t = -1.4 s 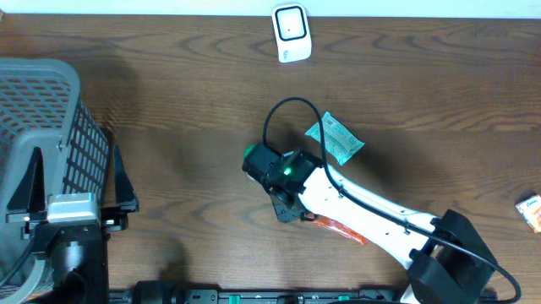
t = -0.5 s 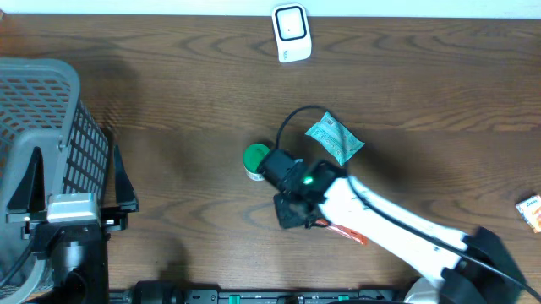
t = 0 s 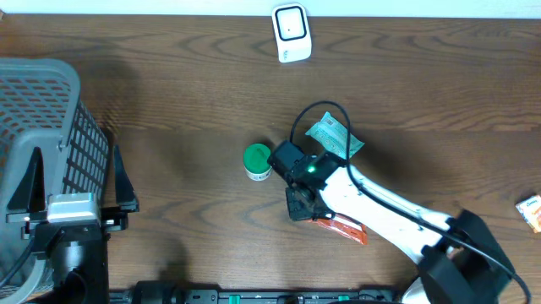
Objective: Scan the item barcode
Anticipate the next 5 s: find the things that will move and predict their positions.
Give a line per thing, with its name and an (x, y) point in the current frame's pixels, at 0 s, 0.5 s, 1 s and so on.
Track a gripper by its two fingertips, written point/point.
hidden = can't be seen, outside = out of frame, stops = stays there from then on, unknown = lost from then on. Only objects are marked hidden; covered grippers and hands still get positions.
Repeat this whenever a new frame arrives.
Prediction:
red snack bar: (336, 225) (335, 226) (334, 228) (333, 228) (333, 228) (334, 227) (335, 211) (336, 186) (337, 176) stops
robot's right gripper: (309, 210)/(309, 210) (307, 222)/(307, 222) (300, 220)/(300, 220) (309, 198)/(309, 198) (316, 208)/(316, 208) (306, 217)/(306, 217) (322, 248)/(322, 248) (329, 203)/(329, 203) (316, 184)/(351, 189) (310, 164)/(344, 189) (330, 156)/(352, 182)

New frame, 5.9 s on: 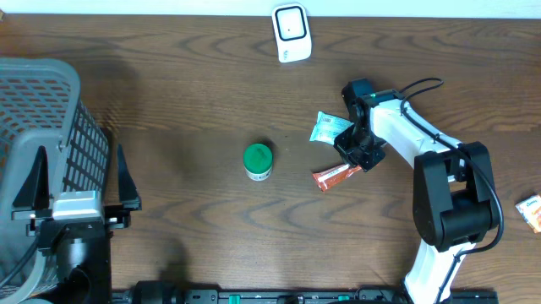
red snack bar: (345, 171) (345, 172) (346, 173) (332, 140) (310, 84) (292, 37) (287, 21) (285, 11) (288, 5) (294, 3) (292, 5)
robot's left gripper: (45, 147)/(116, 145) (45, 147)/(116, 145) (45, 147)/(116, 145) (45, 147)/(116, 145) (45, 147)/(116, 145) (46, 148)/(117, 146) (61, 152)/(127, 152) (82, 164)/(141, 167) (92, 175)/(148, 179) stops
robot's right gripper: (350, 165)/(350, 165) (353, 145)/(353, 145) (365, 163)/(365, 163) (346, 138)/(346, 138) (321, 81)/(321, 81) (286, 23)/(286, 23) (295, 23)/(295, 23) outside outside outside outside

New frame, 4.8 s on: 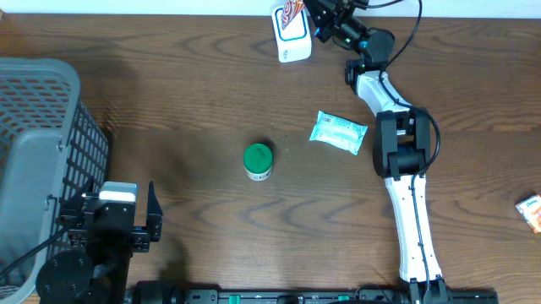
red snack bar: (294, 3) (290, 8) (294, 14) (359, 20) (413, 62) (461, 127) (509, 193) stops
light teal wipes packet: (338, 133) (338, 133) (338, 133) (338, 133) (338, 133) (338, 133) (338, 133) (338, 133) (338, 133) (334, 134) (324, 155)
robot's left gripper: (95, 178)/(149, 183) (95, 178)/(149, 183) (96, 181)/(150, 186) (97, 181)/(151, 186) (102, 189)/(154, 194) stops
robot's right gripper: outside (296, 2)/(296, 2) (304, 1)/(304, 1) outside (512, 77)/(512, 77) (520, 174)/(523, 177) (457, 118)/(485, 146) (358, 105)/(382, 114) (351, 124)/(379, 132) (341, 128)/(358, 131) (340, 157)/(340, 157)

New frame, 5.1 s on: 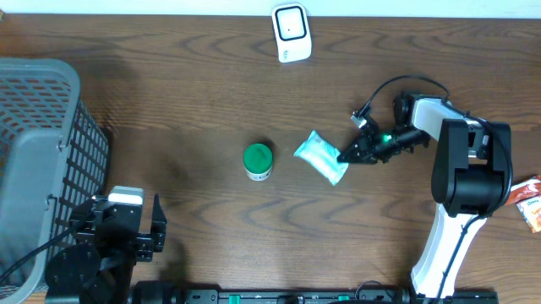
light teal wipes packet: (322, 158) (342, 148) (353, 151) (329, 162) (313, 178) (312, 179) (312, 179) (306, 183) (303, 191) stops
robot's right gripper: (340, 162)/(340, 162) (353, 137)/(353, 137) (357, 137)/(357, 137) (326, 146)/(326, 146) (323, 153)/(340, 155) (321, 163)/(346, 167) (312, 170)/(337, 171) (318, 184)/(332, 184) (320, 197)/(320, 197) (323, 191)/(323, 191) (327, 194)/(327, 194)

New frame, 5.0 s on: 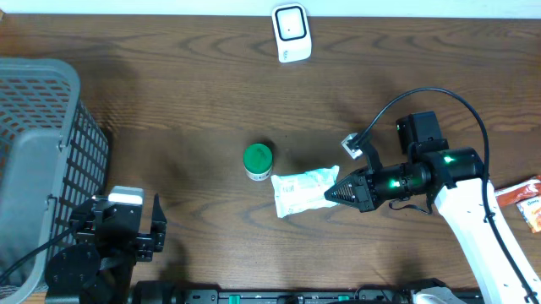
light teal wipes packet: (305, 191) (338, 129) (356, 39) (318, 8) (309, 29) (300, 39) (309, 45) hidden hidden hidden hidden
robot's right gripper: (327, 194)/(327, 194) (367, 126)/(367, 126) (366, 57)/(366, 57) (328, 15)/(328, 15) (320, 35)/(320, 35) (301, 51)/(301, 51) (324, 59)/(324, 59) (402, 60)/(402, 60) (376, 69)/(394, 48) (331, 58)/(370, 39) (310, 79)/(342, 70)

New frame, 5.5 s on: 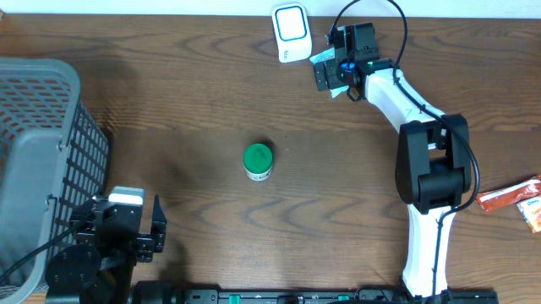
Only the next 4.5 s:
light teal wipes packet: (334, 71) (333, 72) (366, 95) (407, 130) (407, 130) (407, 130) (410, 135) (421, 138) (425, 139) (425, 139)
robot's right gripper: (318, 72)/(351, 64) (325, 79)/(349, 74) (382, 85)/(404, 83) (496, 97)/outside (400, 121)/(438, 116) (388, 130)/(424, 121) (402, 142)/(418, 139) (446, 141)/(468, 141) (417, 130)/(455, 130) (410, 134)/(447, 129)

